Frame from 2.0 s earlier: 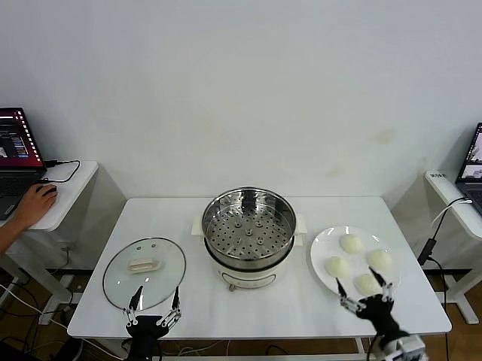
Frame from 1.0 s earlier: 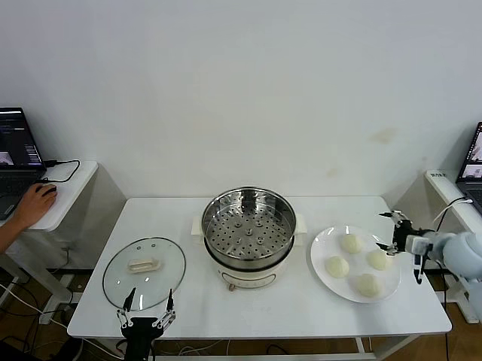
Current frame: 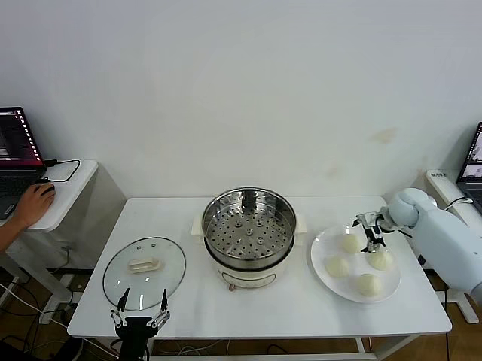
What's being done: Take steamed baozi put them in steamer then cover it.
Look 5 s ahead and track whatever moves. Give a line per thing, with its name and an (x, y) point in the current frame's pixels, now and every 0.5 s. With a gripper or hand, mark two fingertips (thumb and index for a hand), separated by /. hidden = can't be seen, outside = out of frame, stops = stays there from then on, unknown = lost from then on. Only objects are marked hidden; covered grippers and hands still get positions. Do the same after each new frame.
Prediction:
white baozi: (351, 243) (351, 243) (352, 241) (351, 224) (326, 186) (283, 192) (248, 199) (248, 207) stops
human hand: (24, 195)/(38, 184) (21, 196)/(33, 185) (18, 198)/(28, 186) (17, 198)/(27, 185) (18, 197)/(27, 185) (19, 195)/(31, 183) (21, 193)/(35, 181) (21, 195)/(35, 183) (19, 197)/(30, 185) stops
robot's left gripper: (131, 287)/(167, 288) (132, 287)/(167, 288) (132, 286)/(167, 287) (132, 282)/(168, 283) (128, 277)/(164, 279) (122, 276)/(158, 277) (121, 277)/(157, 278) (121, 277)/(157, 277) (121, 277)/(158, 277) (125, 274)/(162, 275) (127, 273)/(164, 275)
robot's right gripper: (357, 227)/(363, 250) (355, 233)/(361, 253) (356, 235)/(361, 251) (356, 208)/(360, 225) (317, 158)/(322, 176) (258, 171)/(269, 187) (244, 194)/(260, 204) (243, 200)/(260, 207) (243, 187)/(266, 200) (294, 176)/(310, 201) (348, 211)/(359, 238)

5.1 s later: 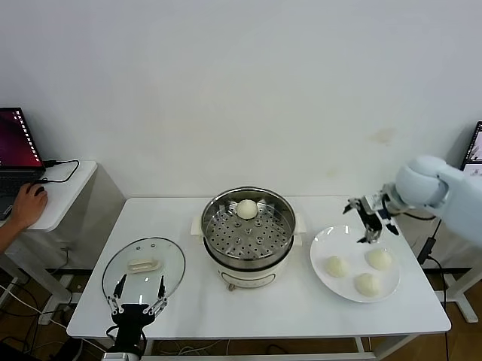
white baozi: (337, 266) (337, 266) (337, 266) (337, 266) (339, 261) (327, 249) (288, 234) (250, 220) (232, 217) (228, 222) (224, 227)
human hand: (18, 197)/(29, 184) (18, 197)/(29, 184) (19, 196)/(32, 183) (20, 195)/(34, 183) (20, 196)/(33, 184) (20, 196)/(33, 185) (21, 196)/(35, 184) (23, 195)/(37, 183) stops
robot's right gripper: (351, 217)/(361, 245) (350, 243)/(359, 270) (340, 254)/(349, 279) (338, 256)/(345, 276) (341, 257)/(345, 271) (343, 223)/(346, 237) (298, 184)/(300, 200) (247, 199)/(248, 214) (230, 216)/(230, 231) (229, 210)/(229, 233) (265, 194)/(268, 221)

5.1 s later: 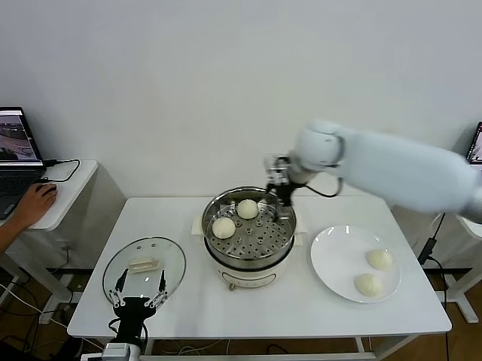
white baozi: (368, 284) (368, 284) (368, 284) (368, 284) (368, 284) (367, 284) (369, 262) (343, 213) (306, 212) (268, 226) (245, 236)
robot's left gripper: (129, 268)/(165, 270) (130, 272)/(166, 274) (129, 276)/(165, 278) (127, 277)/(163, 279) (127, 276)/(163, 278) (127, 275)/(164, 276) (128, 271)/(164, 273) (126, 268)/(163, 270) (119, 268)/(156, 269) (114, 267)/(152, 267) (114, 269)/(152, 268)
robot's right gripper: (279, 194)/(284, 222) (350, 222)/(360, 250) (371, 252)/(381, 280) (372, 267)/(382, 296) (369, 272)/(377, 295) (368, 274)/(374, 292) (370, 254)/(375, 271) (345, 198)/(349, 216) (278, 185)/(287, 203) (245, 216)/(259, 229) (241, 232)/(259, 240)

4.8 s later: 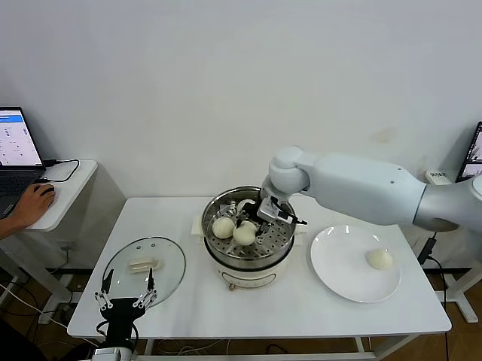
white baozi: (245, 234) (245, 238) (245, 242) stops
white baozi: (380, 259) (380, 259) (380, 259) (380, 259) (380, 259) (380, 259) (380, 259) (380, 259) (378, 253) (375, 237) (358, 209)
robot's left gripper: (114, 268)/(152, 268) (114, 269)/(152, 268) (115, 268)/(154, 268) (118, 263)/(156, 264) (125, 262)/(163, 264) (124, 265)/(161, 267) (122, 268)/(159, 269) (121, 267)/(158, 268) (121, 267)/(158, 269) (121, 266)/(159, 268) (123, 261)/(160, 263)
robot's right gripper: (240, 227)/(257, 236) (244, 240)/(261, 246) (239, 238)/(266, 246) (266, 197)/(290, 215) (338, 197)/(350, 224) (379, 225)/(387, 252) (388, 240)/(396, 266) (382, 243)/(388, 268) (380, 247)/(385, 267) (382, 240)/(387, 257) (362, 199)/(365, 217)

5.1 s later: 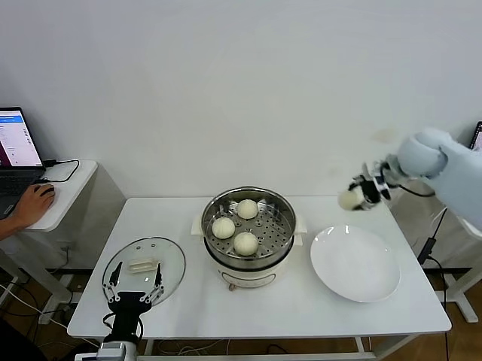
white baozi: (349, 199) (288, 193) (269, 212) (268, 222) stops
robot's left gripper: (123, 261)/(160, 263) (121, 262)/(158, 263) (118, 262)/(156, 263) (118, 262)/(156, 263) (120, 261)/(158, 262) (125, 259)/(162, 261) (121, 260)/(159, 264) (129, 268)/(155, 283) (140, 263)/(149, 281) (135, 248)/(140, 266) (137, 239)/(141, 257)
robot's right gripper: (351, 190)/(355, 208) (291, 184)/(295, 203) (271, 205)/(274, 223) (272, 214)/(275, 231) (275, 198)/(278, 224) (285, 187)/(276, 215) (317, 185)/(291, 206) (382, 251)/(350, 257) (415, 281)/(380, 280) (428, 298)/(391, 294) (432, 304)/(394, 299)

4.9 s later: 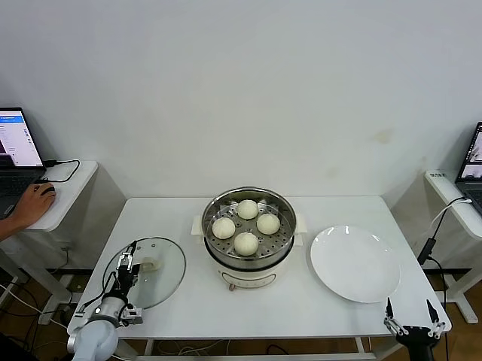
glass lid with white handle: (144, 274) (141, 272) (139, 270) (142, 261) (154, 240) (172, 222) (222, 217) (240, 221) (243, 222) (247, 223) (249, 223)
human hand: (24, 196)/(39, 184) (22, 195)/(36, 183) (21, 194)/(33, 182) (20, 194)/(32, 182) (22, 195)/(34, 183) (23, 196)/(36, 184) (12, 197)/(38, 180) outside outside outside outside
robot's left gripper: (137, 240)/(141, 258) (138, 237)/(142, 254) (140, 243)/(142, 250) (129, 238)/(130, 239) (113, 205)/(114, 207) (164, 190)/(165, 193) (218, 186)/(219, 188) (239, 188)/(239, 190) (250, 189)/(250, 191) (249, 192)/(249, 194) (250, 193)/(250, 196)
robot's right gripper: (432, 303)/(395, 299) (431, 306)/(394, 301) (428, 307)/(391, 303) (424, 303)/(387, 300) (416, 302)/(380, 300) (403, 301)/(368, 300) (392, 301)/(358, 301) (384, 302)/(351, 303) (381, 303)/(349, 304) (379, 304)/(346, 305) (377, 304)/(345, 306)

